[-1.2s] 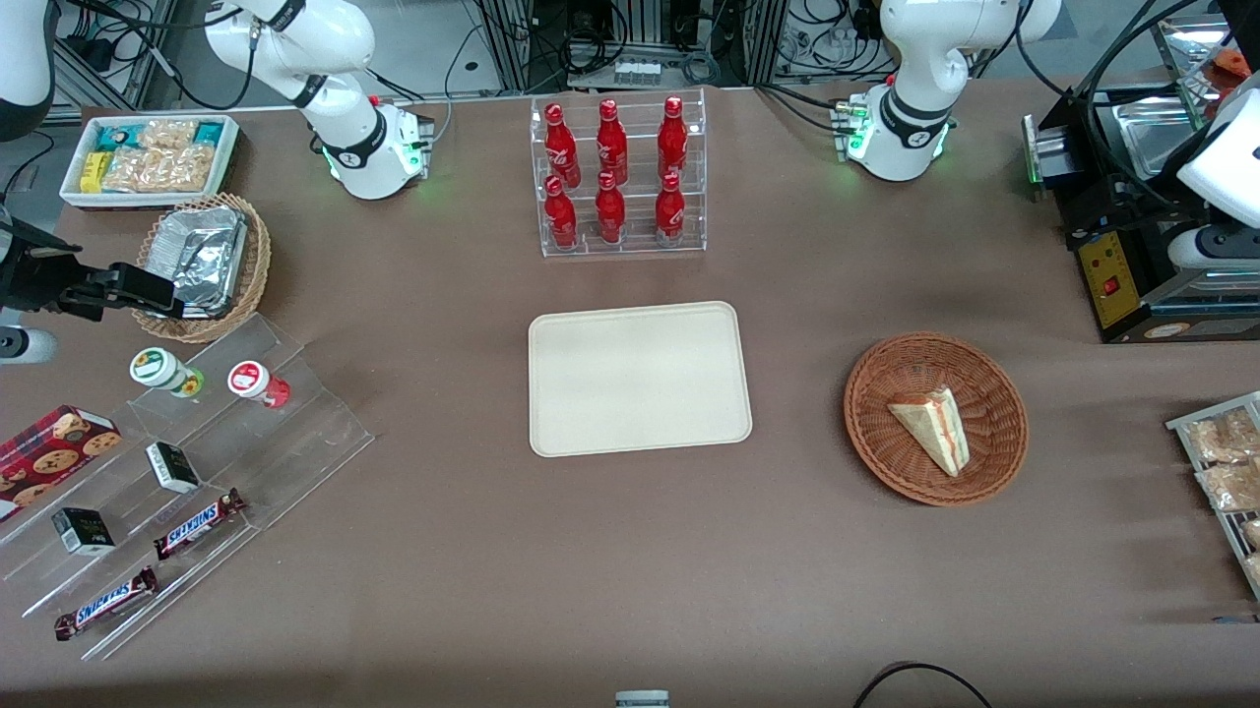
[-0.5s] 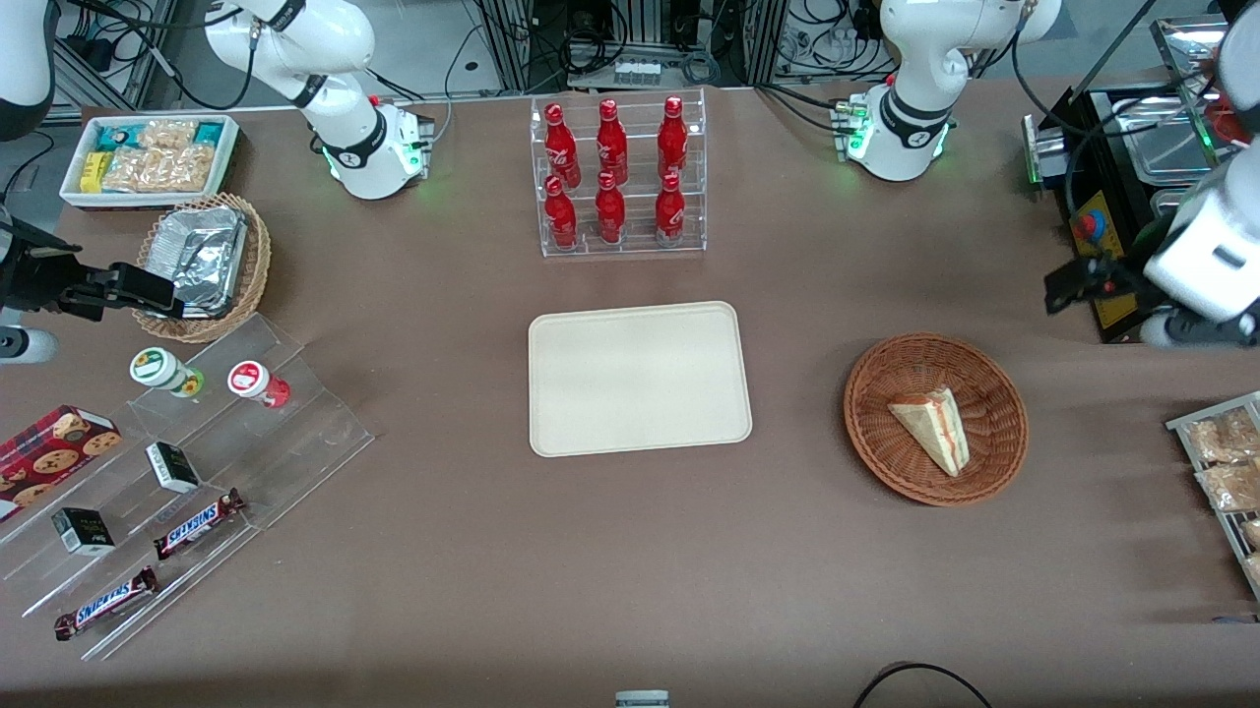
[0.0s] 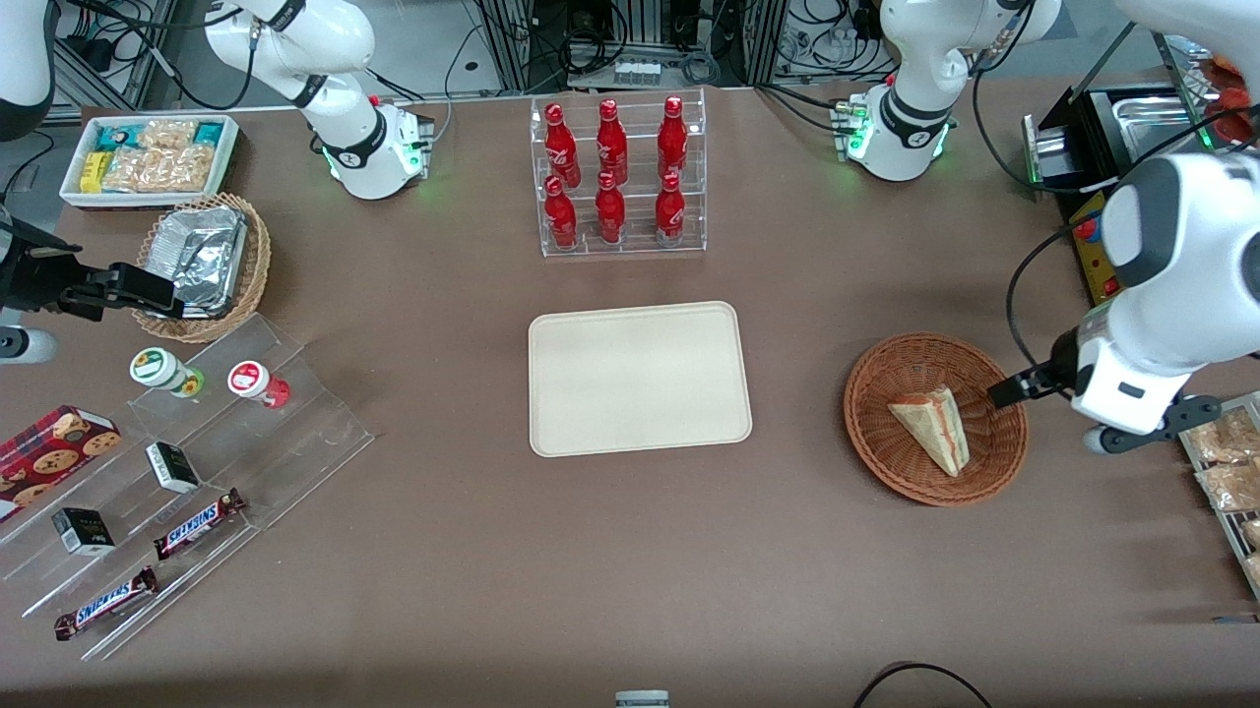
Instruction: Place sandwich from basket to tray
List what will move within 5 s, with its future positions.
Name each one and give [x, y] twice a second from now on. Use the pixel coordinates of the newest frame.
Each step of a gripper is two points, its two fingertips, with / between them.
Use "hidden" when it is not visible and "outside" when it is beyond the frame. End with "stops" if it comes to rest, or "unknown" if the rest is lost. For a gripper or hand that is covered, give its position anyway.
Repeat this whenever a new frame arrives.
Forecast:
wrapped triangular sandwich: [933, 427] [933, 427] [933, 427] [933, 427] [933, 428] [934, 431] [921, 428] [813, 408] [694, 389] [635, 371] [638, 368]
gripper: [997, 401]/[1059, 377] [958, 416]/[1004, 383] [938, 408]/[981, 378] [920, 416]/[962, 387] [914, 420]/[949, 396] [925, 422]/[939, 412] [926, 410]/[934, 405] [806, 375]/[816, 373] [683, 350]/[693, 350] [630, 338]/[639, 338] [636, 344]/[644, 343]

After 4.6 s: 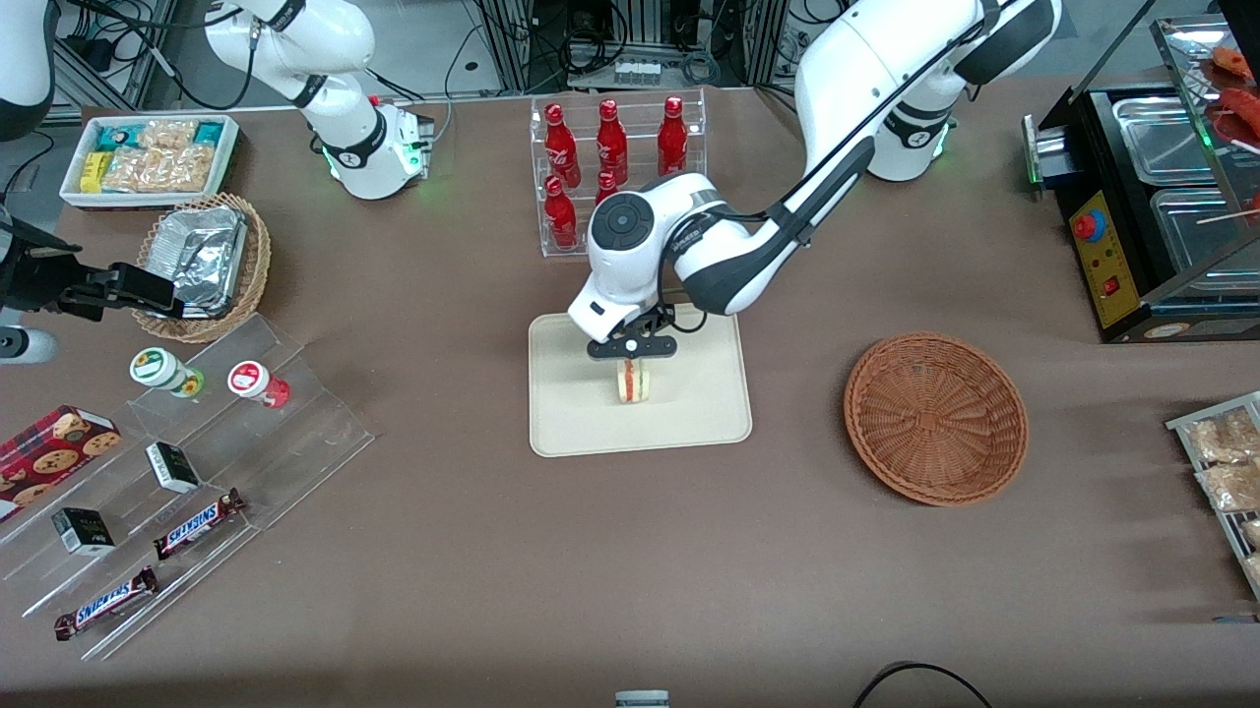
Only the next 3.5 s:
gripper: [628, 337]/[637, 337] [636, 344]/[644, 343] [625, 347]/[652, 344] [626, 349]/[682, 339] [706, 366]/[768, 347] [823, 349]/[894, 328] [929, 314]/[1007, 299] [1045, 268]/[1128, 261]

